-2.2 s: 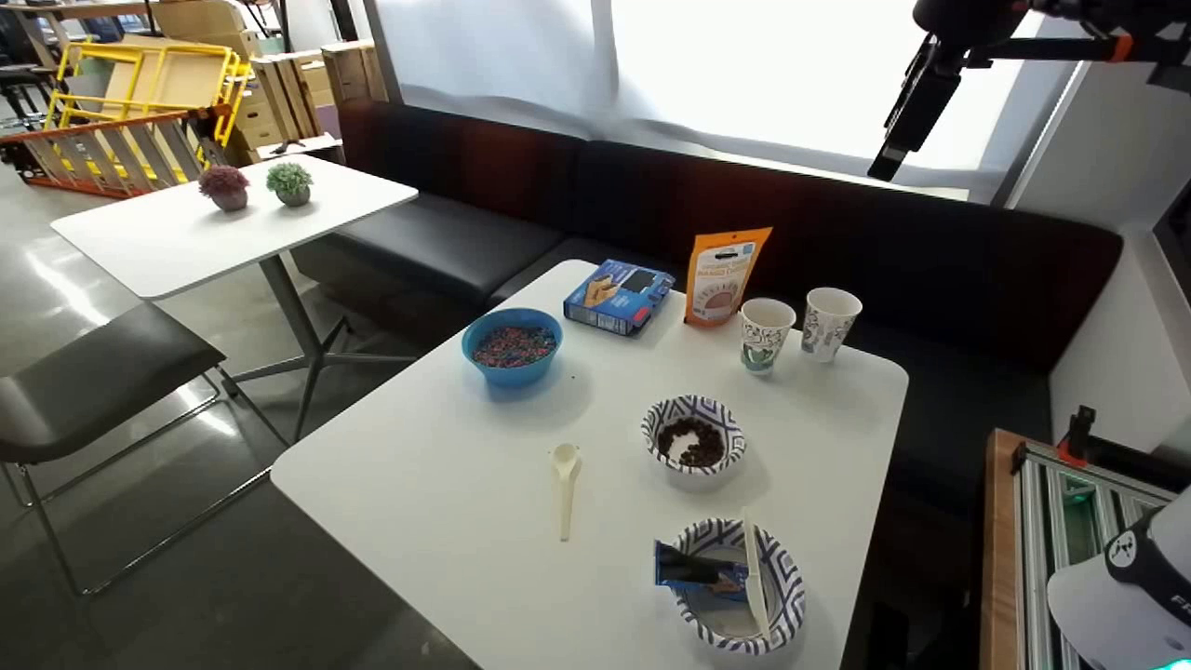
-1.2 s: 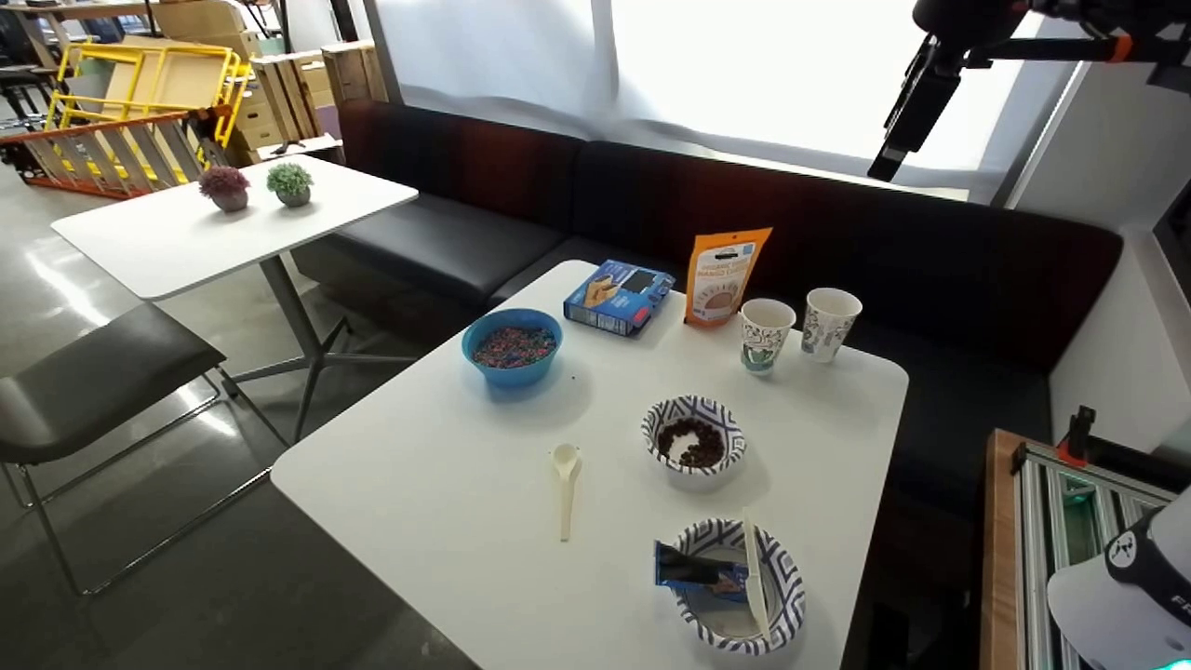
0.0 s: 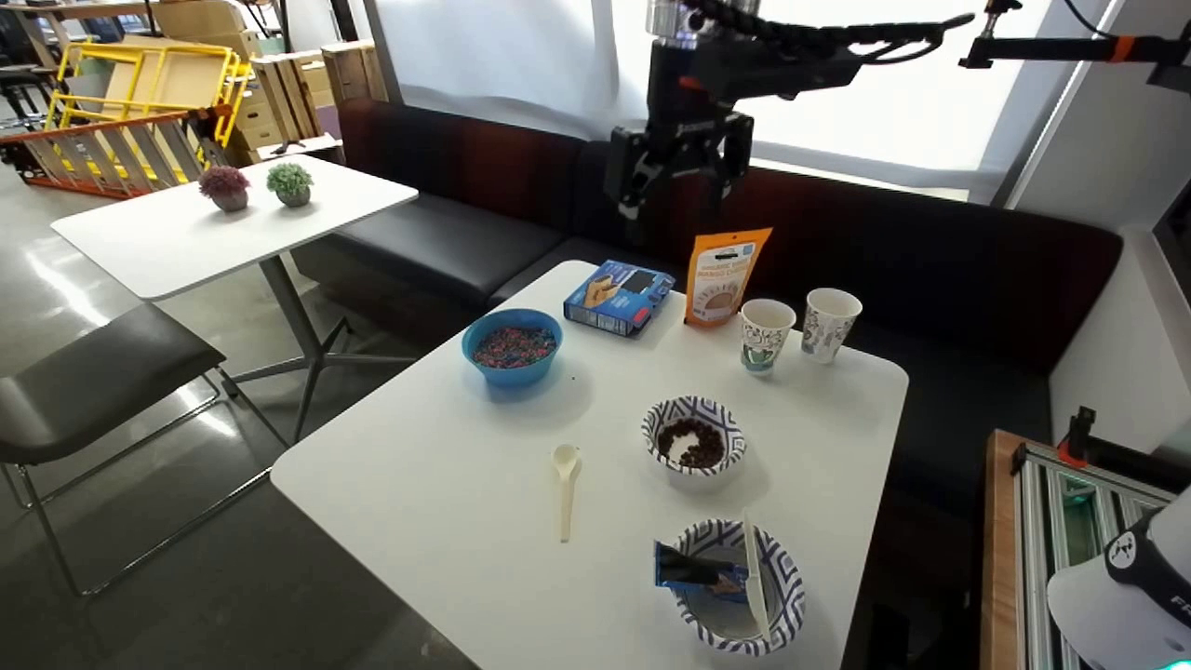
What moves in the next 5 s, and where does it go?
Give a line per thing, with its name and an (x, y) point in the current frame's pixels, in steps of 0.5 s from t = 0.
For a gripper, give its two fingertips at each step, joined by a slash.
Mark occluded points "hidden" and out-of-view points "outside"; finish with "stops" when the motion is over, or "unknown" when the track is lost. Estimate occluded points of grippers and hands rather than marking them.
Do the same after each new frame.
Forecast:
gripper: (708, 217)/(643, 236) (659, 297)/(582, 311) (661, 325)/(587, 338) (690, 313)/(617, 337) (661, 345)/(591, 380) (619, 380)/(551, 404) (617, 425)/(552, 444) (616, 427)/(551, 446) (606, 447)/(541, 470) (598, 459)/(535, 480) (601, 469)/(553, 480)

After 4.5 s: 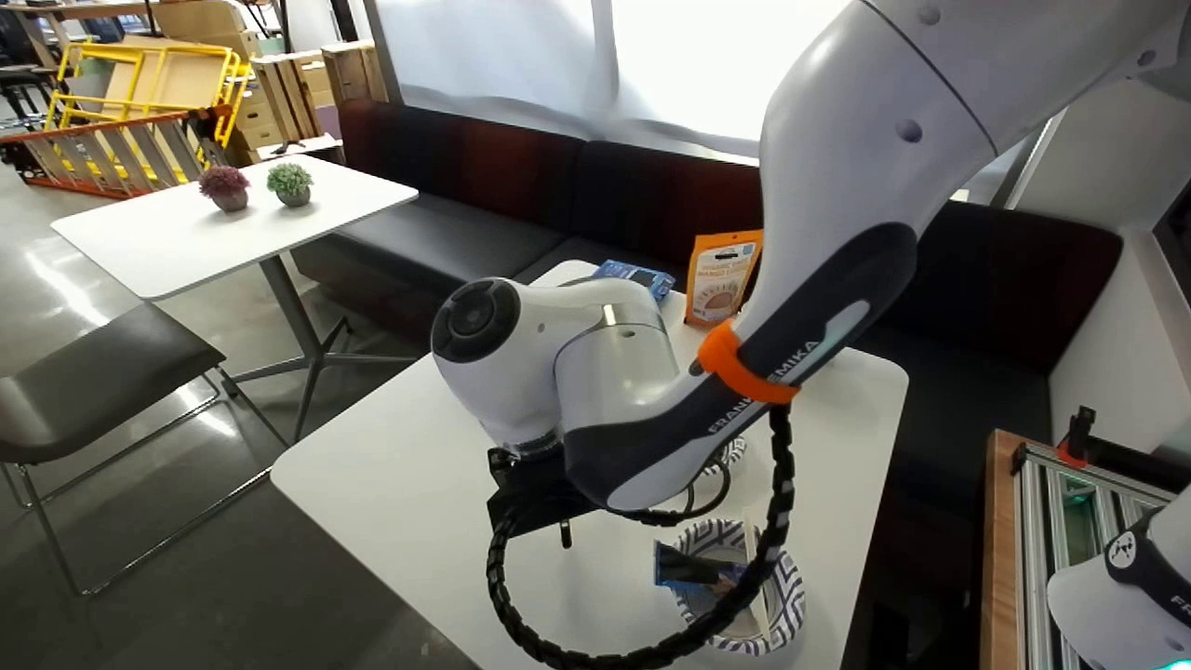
cream plastic spoon: (566, 488) hidden hidden hidden hidden hidden hidden hidden hidden (531, 314) (494, 327)
gripper: (597, 458)/(534, 479) (602, 469)/(551, 480) (581, 471)/(566, 474) (580, 468)/(560, 472) (579, 469)/(547, 475) (578, 477)/(549, 483) (558, 484)/(549, 486) (575, 421)/(566, 425) (575, 320)/(566, 324) (535, 320)/(525, 321) (491, 345)/(482, 343)

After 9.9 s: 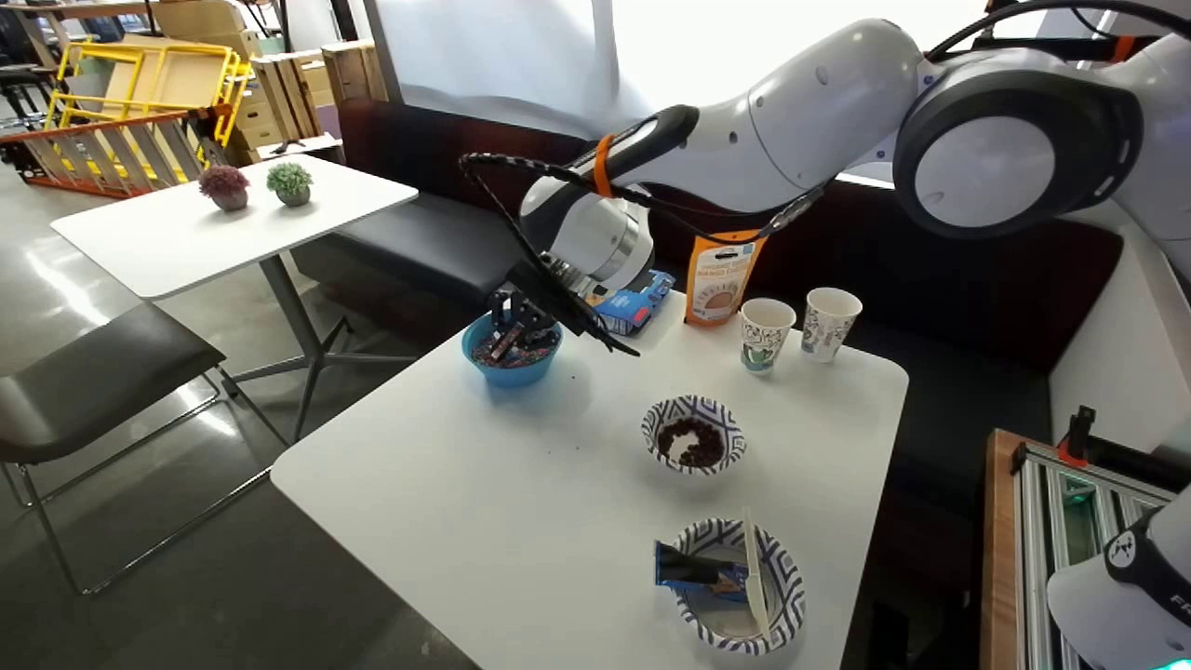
cream plastic spoon: (508, 341) (510, 341) (510, 341) (512, 339) (516, 336) (524, 333) (529, 331) stops
gripper: (501, 357)/(495, 352) (507, 355)/(500, 351) (507, 357)/(501, 353) (509, 354)/(502, 350) (518, 347)/(511, 344) (527, 343)/(520, 340) (533, 339)/(526, 336) stops

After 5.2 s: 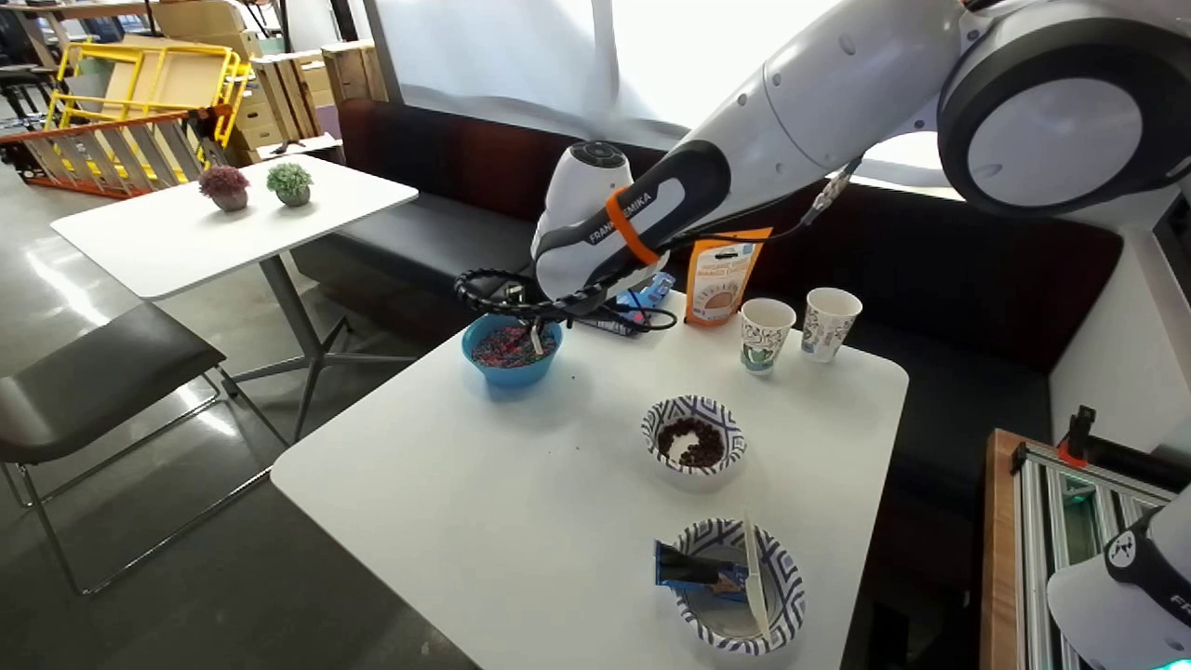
cream plastic spoon: (534, 326) (534, 324) (533, 324) (527, 325) (510, 329) (526, 337) (583, 342) (647, 337) (689, 321) (706, 312) (730, 301)
gripper: (537, 331)/(529, 330) (538, 328)/(530, 328) (535, 330)/(528, 329) (528, 327)/(520, 327) (509, 330)/(501, 331) (524, 335)/(515, 336) (586, 354)/(577, 354) (648, 344)/(639, 342) (698, 327)/(689, 324) (698, 326)/(689, 324) (731, 311)/(722, 308)

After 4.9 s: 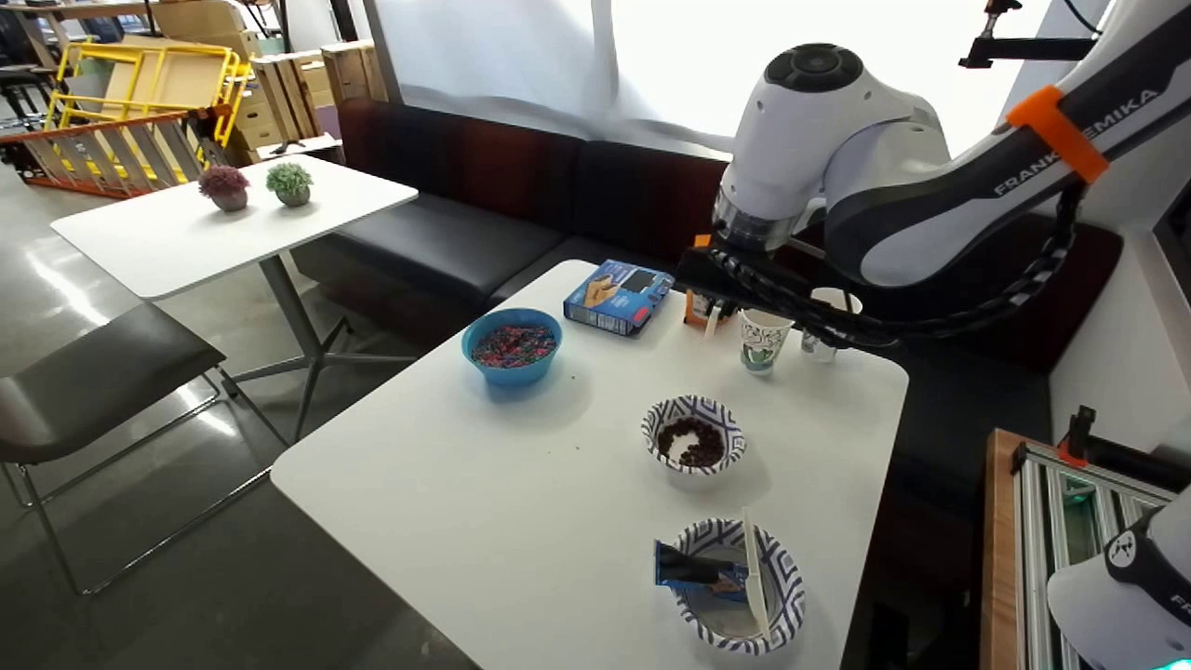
cream plastic spoon: (720, 301) (756, 298) (793, 295) (819, 290) stops
gripper: (718, 314)/(709, 311) (773, 310)/(764, 307) (820, 308)/(811, 304) (829, 304)/(820, 299) (833, 295)/(825, 291) (844, 290)/(836, 285) (847, 294)/(841, 289) (831, 296)/(825, 291) stops

